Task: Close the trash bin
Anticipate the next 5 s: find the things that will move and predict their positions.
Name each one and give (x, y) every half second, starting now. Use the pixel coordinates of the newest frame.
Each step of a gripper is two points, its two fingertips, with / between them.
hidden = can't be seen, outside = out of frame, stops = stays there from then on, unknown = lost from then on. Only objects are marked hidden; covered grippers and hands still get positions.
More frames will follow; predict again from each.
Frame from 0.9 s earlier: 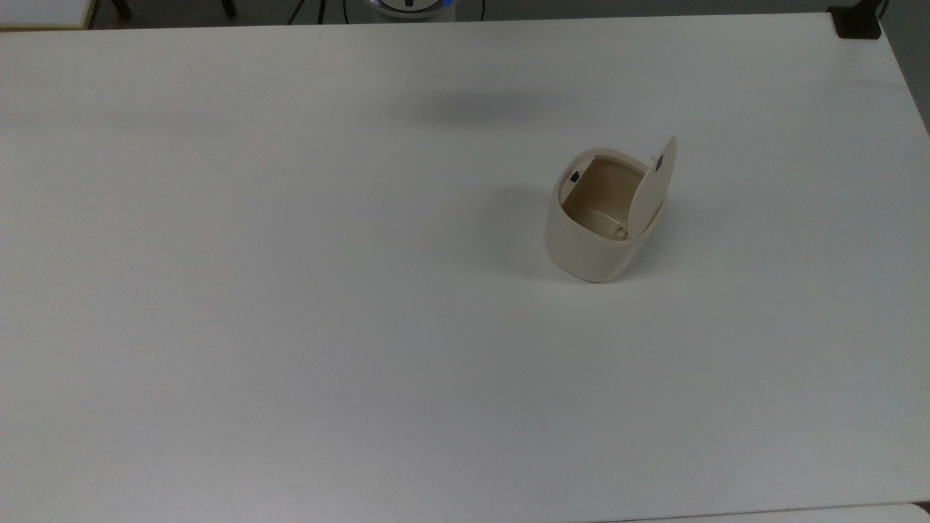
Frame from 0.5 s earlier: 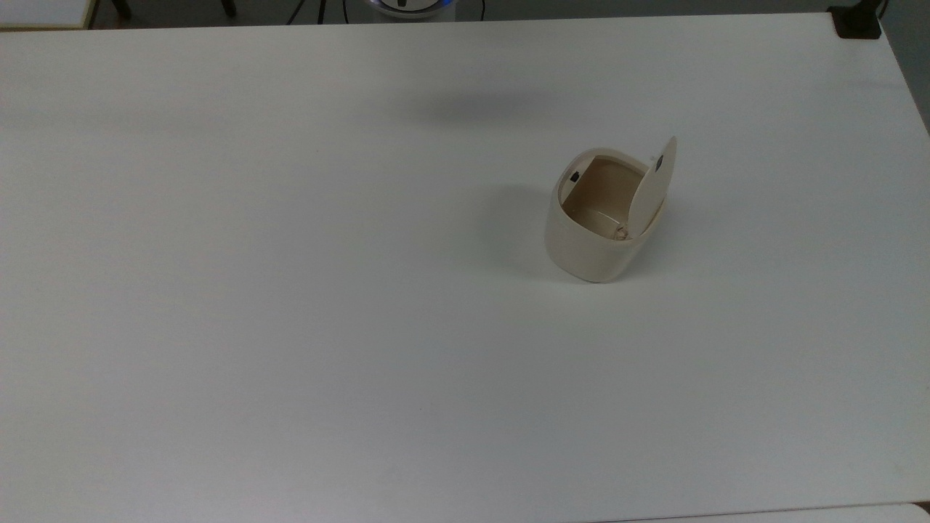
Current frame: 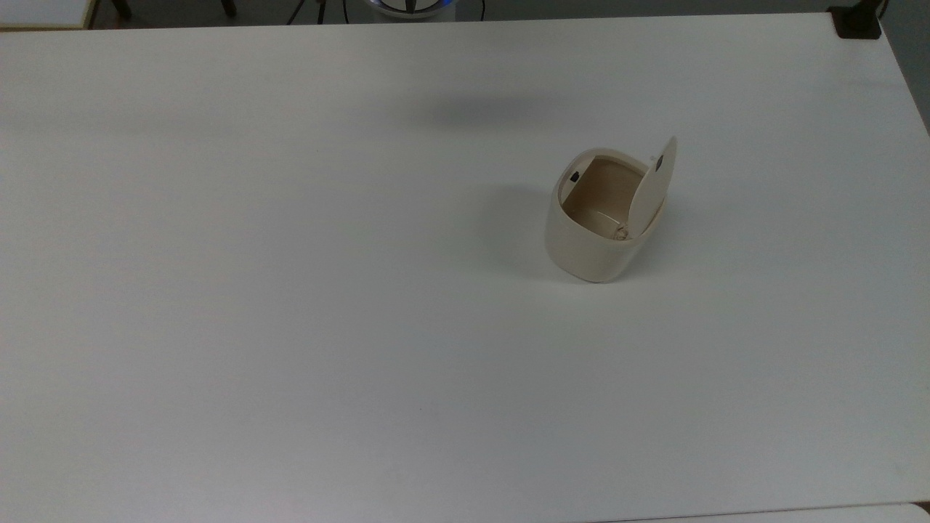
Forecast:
beige trash bin lid: (652, 189) (652, 189) (652, 189) (652, 189) (652, 189) (651, 189) (640, 190) (622, 192) (614, 196) stops
gripper: outside/(408, 5) (339, 5)/(420, 9) (424, 55)/(489, 25) (515, 68)/(534, 56) (598, 120)/(598, 119) (665, 181)/(665, 181) (643, 167)/(643, 167) (615, 174)/(616, 174) (596, 189)/(596, 189) (597, 189)/(598, 189) (546, 139)/(560, 130)

